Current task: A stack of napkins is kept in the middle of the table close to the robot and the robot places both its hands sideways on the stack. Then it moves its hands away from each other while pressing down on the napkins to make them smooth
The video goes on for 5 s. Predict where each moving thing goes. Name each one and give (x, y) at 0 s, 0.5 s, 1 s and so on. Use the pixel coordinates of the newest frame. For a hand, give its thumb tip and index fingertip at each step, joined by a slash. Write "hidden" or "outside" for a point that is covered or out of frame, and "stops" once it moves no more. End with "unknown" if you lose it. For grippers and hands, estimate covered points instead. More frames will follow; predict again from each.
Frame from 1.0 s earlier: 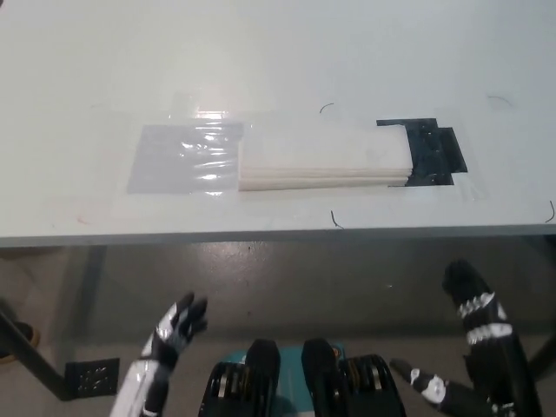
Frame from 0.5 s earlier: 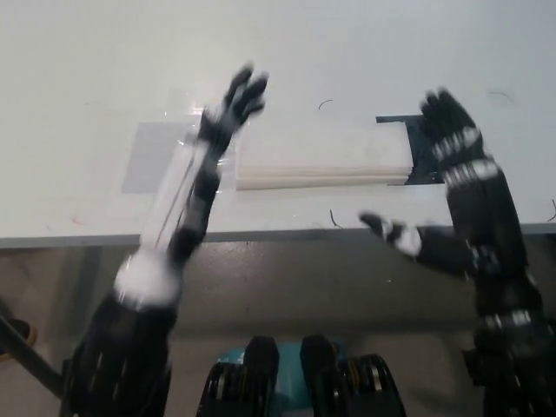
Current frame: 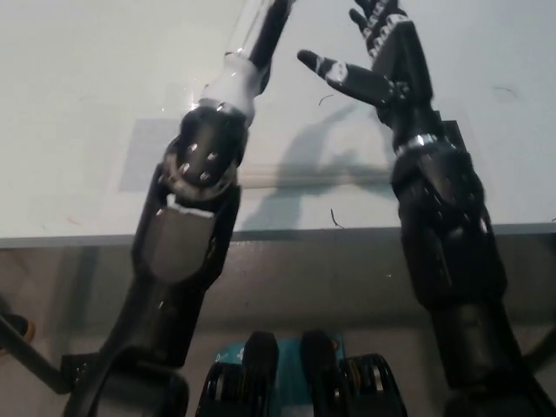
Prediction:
left robot hand: (287, 0)/(306, 0) (296, 3)/(311, 0) (275, 79)/(284, 49) (280, 109)/(288, 79) (277, 125)/(288, 96) (262, 129)/(274, 100) (254, 129)/(266, 100) (237, 122)/(253, 90) (193, 77)/(220, 45) (156, 135)/(190, 98) (139, 325)/(174, 286)
right robot hand: (300, 55)/(369, 0) (289, 53)/(343, 4) (320, 81)/(365, 69) (336, 100)/(372, 93) (345, 111)/(379, 101) (378, 115)/(414, 96) (429, 126)/(466, 96) (433, 109)/(480, 80) (447, 109)/(505, 56) (448, 189)/(518, 103) (405, 366)/(479, 258)

